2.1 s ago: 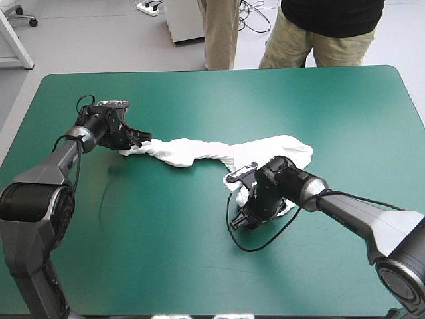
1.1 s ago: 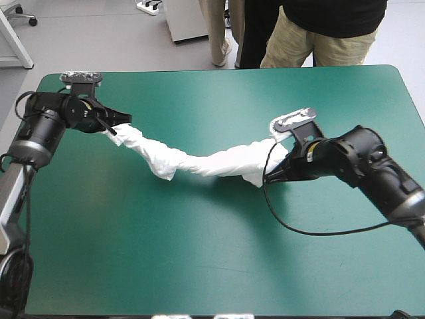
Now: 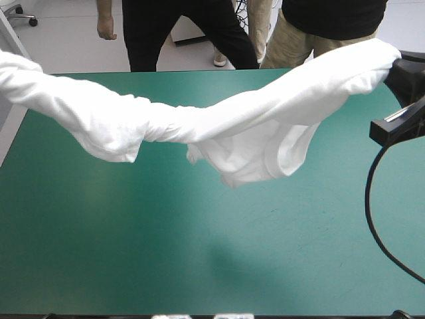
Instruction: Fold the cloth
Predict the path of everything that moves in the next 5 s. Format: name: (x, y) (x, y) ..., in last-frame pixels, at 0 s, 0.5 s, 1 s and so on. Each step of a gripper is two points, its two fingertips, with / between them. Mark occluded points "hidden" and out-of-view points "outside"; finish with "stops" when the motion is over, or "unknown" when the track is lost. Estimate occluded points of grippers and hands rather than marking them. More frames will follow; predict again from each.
white T-shirt: (203, 116) (214, 178) (234, 175) (237, 170) (239, 166) stops
left gripper: outside (61, 138)/(65, 133) (124, 150)/(128, 147) (131, 146)/(137, 144) (133, 141)/(141, 135) (107, 133)/(123, 112) (85, 140)/(106, 111) (126, 157)/(146, 132) (167, 174)/(186, 154) (193, 194)/(211, 179) (200, 206)/(215, 196)
right gripper: (392, 72)/(390, 64) (331, 151)/(329, 145) (298, 151)/(297, 147) (296, 144)/(293, 138) (295, 135)/(291, 127) (303, 124)/(297, 107) (315, 123)/(310, 100) (316, 124)/(311, 100) (317, 125)/(312, 101) stops

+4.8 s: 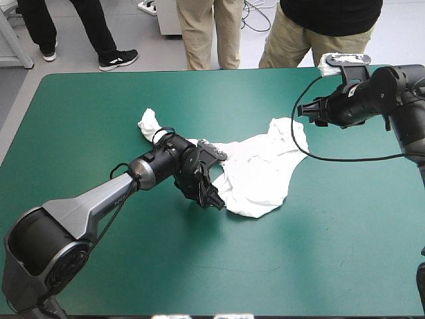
white T-shirt: (239, 164) (239, 164) (239, 164) (239, 164) (239, 164) (238, 160) (217, 126) (196, 92) (197, 96) (229, 149) (241, 179)
left gripper: (199, 206)/(216, 194) (201, 206)/(214, 198) (203, 204)/(209, 201) (204, 203)/(208, 201) (204, 203)/(208, 201) (194, 170)/(198, 168) (106, 78)/(110, 76) (30, 2)/(35, 0) outside (74, 59)/(77, 53) (115, 82)/(119, 77)
right gripper: (320, 126)/(314, 102) (320, 127)/(314, 103) (317, 131)/(311, 110) (309, 140)/(301, 124) (303, 144)/(298, 137) (303, 132)/(300, 128) (334, 64)/(331, 59) (362, 5)/(359, 0) outside (339, 23)/(337, 17) (318, 53)/(316, 48)

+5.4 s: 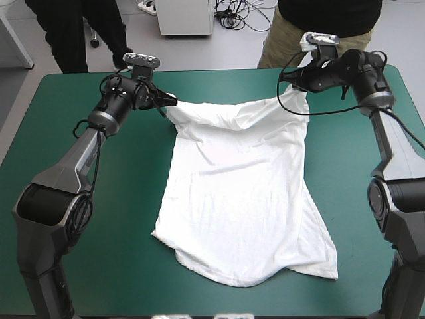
left gripper: (163, 108)/(167, 104) (164, 114)/(171, 106) (138, 103)/(155, 79) (91, 118)/(112, 87) (92, 175)/(117, 145) (123, 208)/(144, 183) (156, 234)/(172, 213) (156, 238)/(167, 225) (158, 239)/(162, 235) stops
right gripper: (294, 87)/(292, 83) (294, 103)/(291, 98) (311, 103)/(304, 92) (345, 93)/(338, 69) (341, 171)/(333, 142) (342, 194)/(334, 164) (345, 199)/(338, 169) (349, 198)/(341, 168) (342, 210)/(334, 181) (329, 241)/(322, 216) (325, 261)/(320, 243)

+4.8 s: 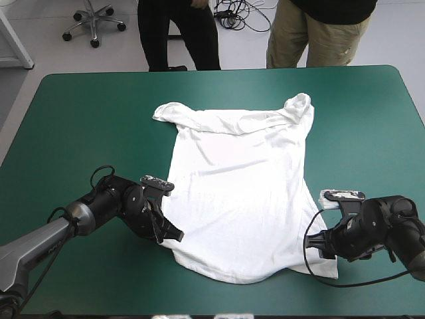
white T-shirt: (242, 192) (242, 192) (233, 163) (222, 128) (212, 97) (207, 102) (218, 53) (218, 58) (219, 131) (222, 171) (223, 183)
left gripper: (158, 239)/(162, 235) (158, 239)/(162, 235) (135, 170)/(139, 165) (108, 87)/(112, 82) (83, 12)/(87, 6) outside outside (132, 25)/(136, 21) (144, 170)/(148, 167) (135, 239)/(139, 235) (132, 254)/(139, 244)
right gripper: (326, 259)/(319, 236) (324, 264)/(320, 252) (337, 191)/(334, 182) (353, 104)/(350, 96) (367, 23)/(365, 17) outside outside (312, 27)/(310, 22) (295, 164)/(293, 160) (308, 228)/(305, 224) (315, 239)/(310, 229)

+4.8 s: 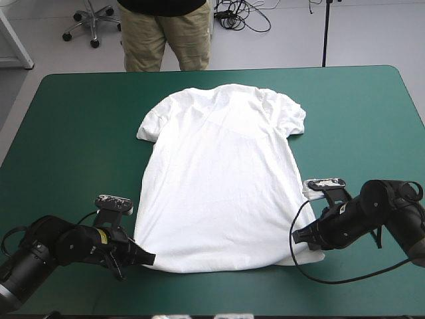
white T-shirt: (223, 182) (224, 183) (224, 184) (224, 184) (224, 184) (224, 184) (224, 184) (224, 184) (224, 184) (221, 172) (217, 147)
left gripper: (133, 260)/(137, 256) (130, 247)/(141, 231) (125, 225)/(142, 200) (121, 178)/(138, 155) (138, 175)/(152, 162) (141, 175)/(151, 167) (144, 176)/(150, 171) (147, 176)/(151, 173) (146, 174)/(150, 172) (141, 137)/(145, 134) (134, 101)/(138, 98)
right gripper: (313, 247)/(310, 242) (317, 231)/(311, 215) (318, 209)/(310, 184) (311, 170)/(304, 144) (309, 168)/(302, 143) (301, 166)/(296, 144) (293, 165)/(289, 146) (285, 161)/(283, 148) (288, 163)/(286, 159) (293, 128)/(291, 124) (297, 97)/(295, 93)

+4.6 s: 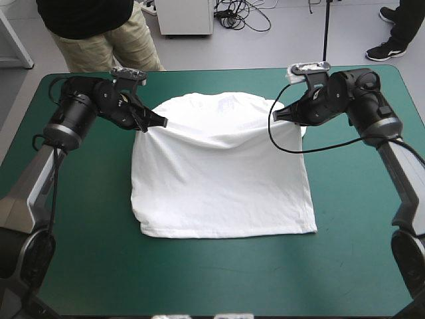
white T-shirt: (220, 169) (216, 143) (212, 116) (211, 100) (217, 116) (220, 139) (218, 172) (217, 186) stops
left gripper: (140, 130)/(144, 128) (133, 96)/(137, 93) (126, 62)/(130, 58) (123, 49)/(127, 44) (137, 101)/(141, 97) (140, 156)/(144, 152) (131, 213)/(135, 210) (126, 244)/(136, 232) (121, 242)/(137, 221) (112, 220)/(129, 196) (104, 199)/(122, 173)
right gripper: (294, 122)/(292, 118) (298, 92)/(296, 88) (302, 63)/(301, 58) (304, 50)/(302, 45) (297, 92)/(295, 88) (296, 141)/(294, 137) (303, 202)/(300, 197) (304, 229)/(300, 218) (304, 221)/(299, 204) (304, 194)/(299, 177) (304, 169)/(300, 153)

